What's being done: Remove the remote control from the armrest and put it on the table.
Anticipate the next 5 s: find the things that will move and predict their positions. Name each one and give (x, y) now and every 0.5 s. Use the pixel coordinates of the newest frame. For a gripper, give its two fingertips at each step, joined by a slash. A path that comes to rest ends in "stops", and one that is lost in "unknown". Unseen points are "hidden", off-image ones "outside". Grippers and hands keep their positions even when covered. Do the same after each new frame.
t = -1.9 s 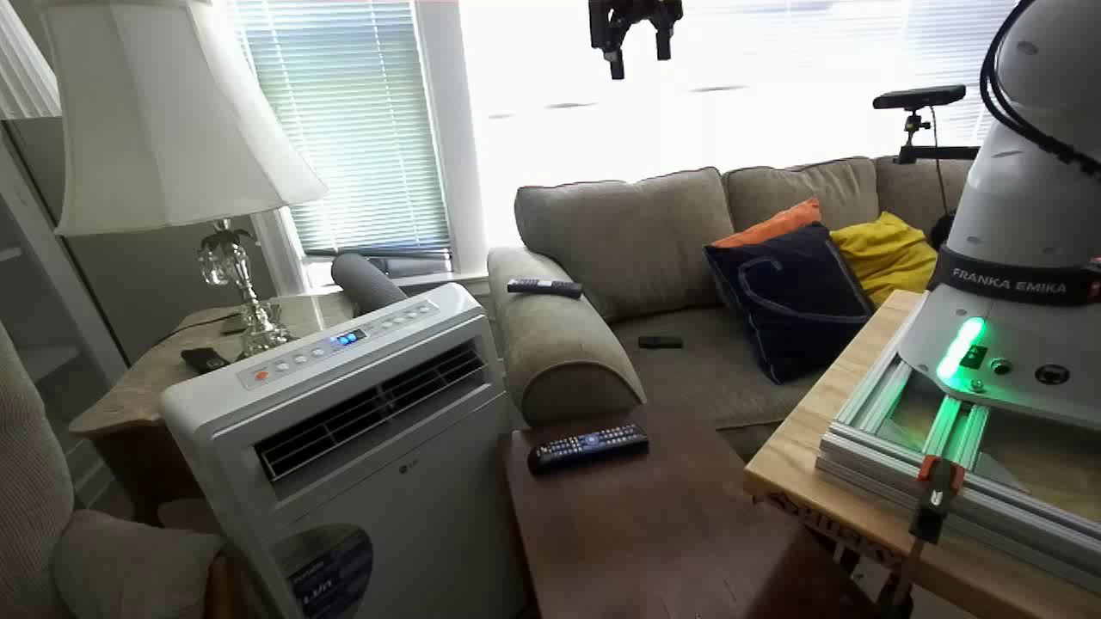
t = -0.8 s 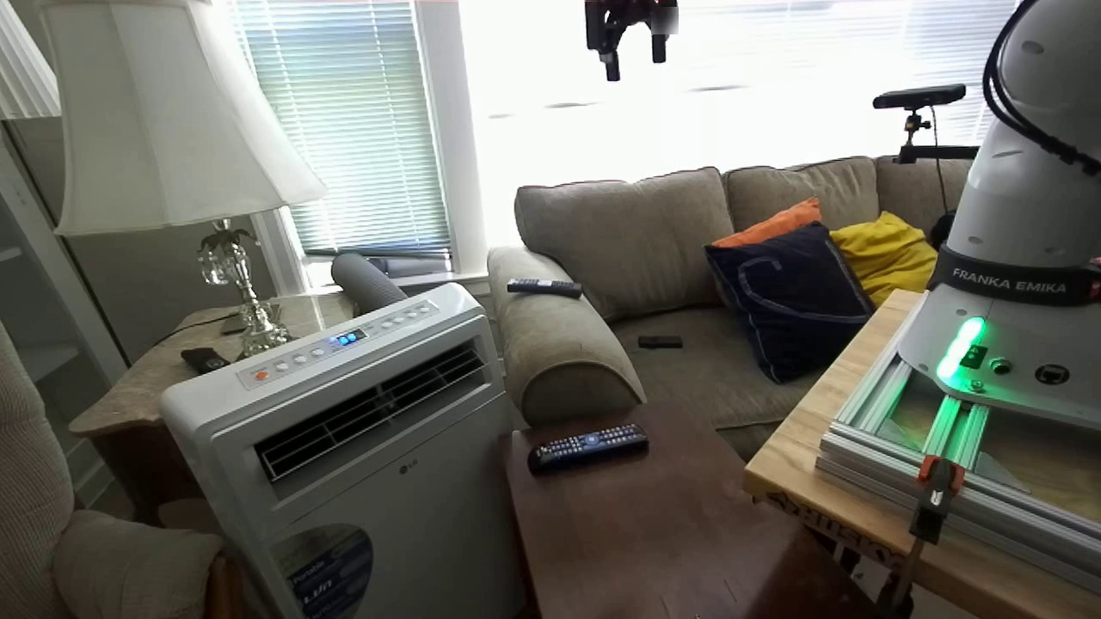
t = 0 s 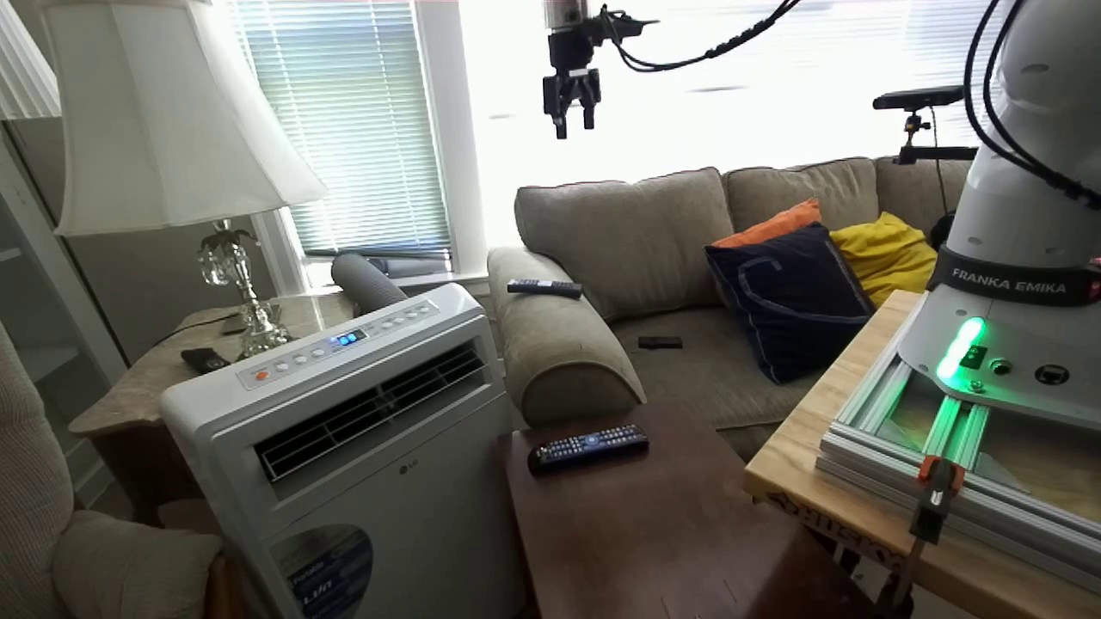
gripper: (589, 130)/(564, 140) (578, 142)/(555, 151) (563, 179)/(542, 190) (555, 218)/(542, 230) (558, 218)/(547, 228) (550, 233)/(538, 246) (553, 252)/(542, 265) (557, 253)/(547, 267) (560, 263)/(551, 277) (563, 271)/(554, 285) (561, 282)/(556, 290)

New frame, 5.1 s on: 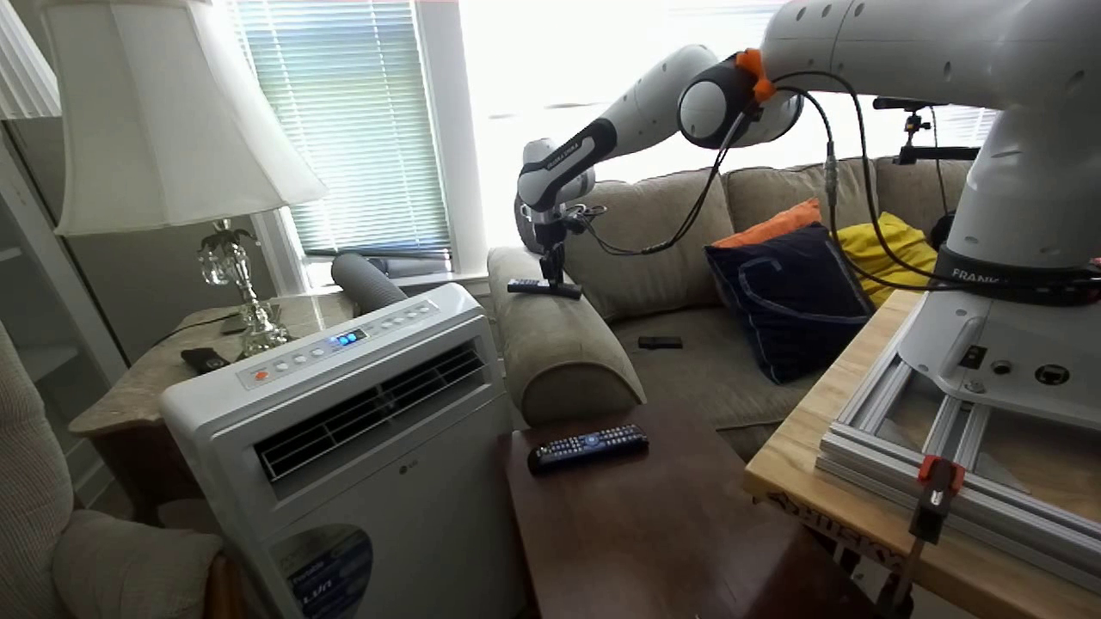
slim black remote control: (544, 287) (544, 287) (544, 287) (544, 287) (544, 287) (540, 275) (534, 257) (529, 240) (521, 220) (512, 200) (502, 196)
gripper: (561, 282)/(556, 290) (553, 274)/(548, 282) (548, 262)/(540, 274) (553, 267)/(544, 281) (560, 277)/(552, 292) (561, 285)/(555, 296) (553, 281)/(548, 291) (547, 240)/(541, 248) (542, 195)/(536, 201) (528, 184)/(524, 188) (524, 194)/(520, 199)

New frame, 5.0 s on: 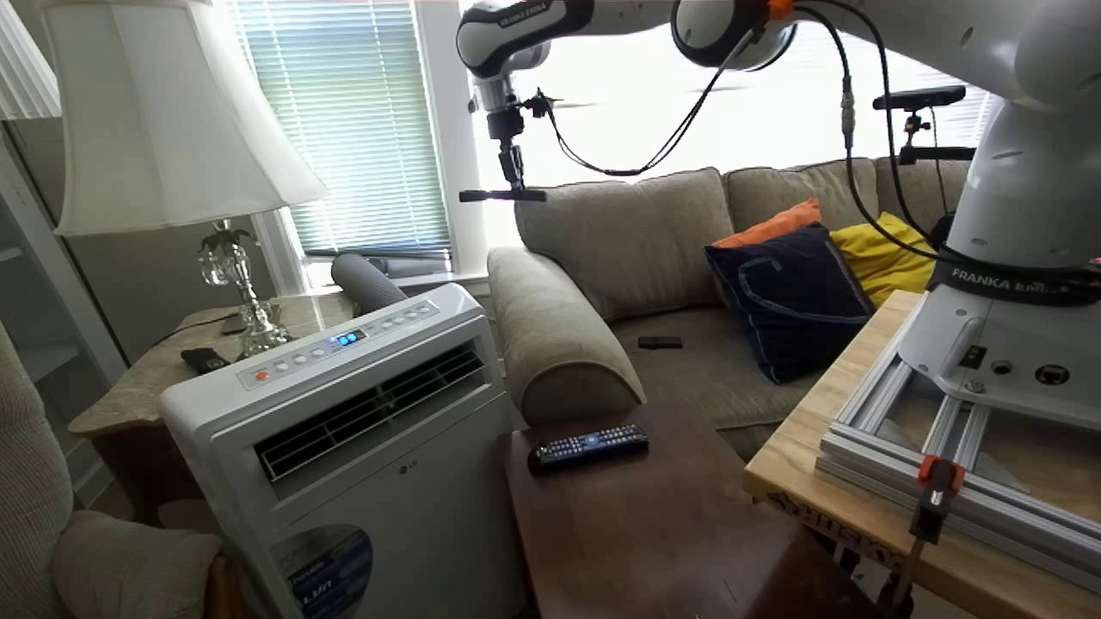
slim black remote control: (502, 196) (471, 250) (455, 258) (450, 235) (489, 260) (575, 331) (583, 388) (561, 405) (549, 390) (569, 393) (576, 406)
gripper: (524, 194)/(520, 199) (492, 265)/(491, 273) (471, 242)/(476, 250) (463, 226)/(475, 231) (494, 251)/(512, 251) (581, 325)/(604, 318) (598, 383)/(620, 384) (568, 397)/(585, 403) (563, 379)/(578, 382) (578, 380)/(592, 382) (576, 380)/(589, 383)

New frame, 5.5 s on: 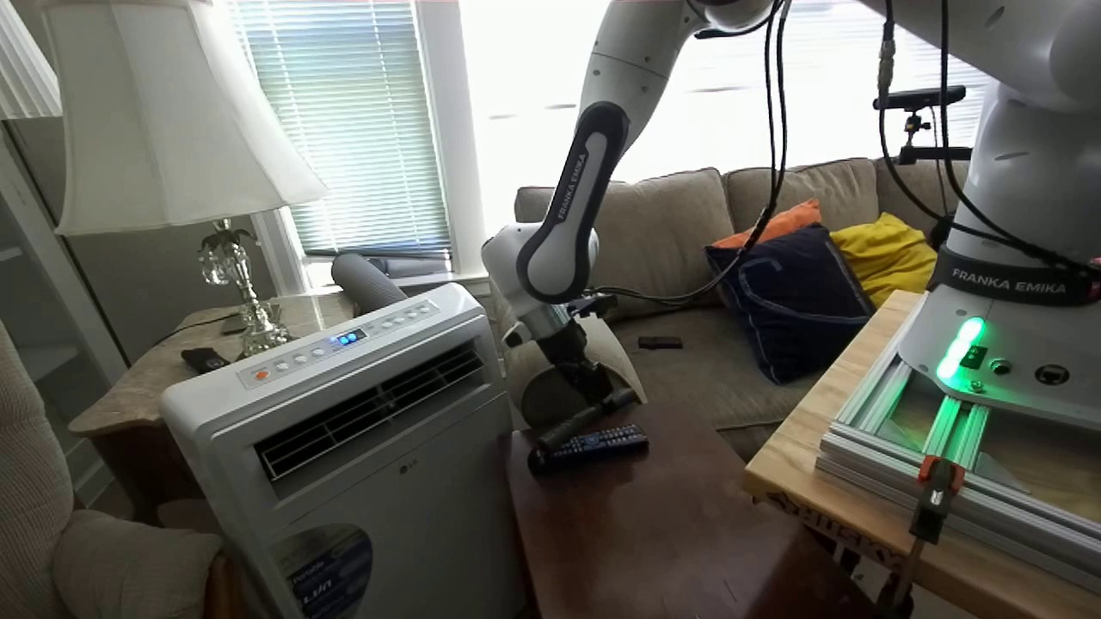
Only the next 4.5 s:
slim black remote control: (585, 420) (592, 412) (599, 405) (600, 401) (591, 407) (586, 417) stops
gripper: (597, 405)/(611, 410) (606, 410)/(619, 423) (611, 391)/(621, 409) (611, 387)/(621, 405) (600, 392)/(610, 409) (597, 405)/(607, 422) (598, 409)/(611, 430) (585, 375)/(607, 404) (612, 311)/(627, 334) (655, 253)/(652, 261)

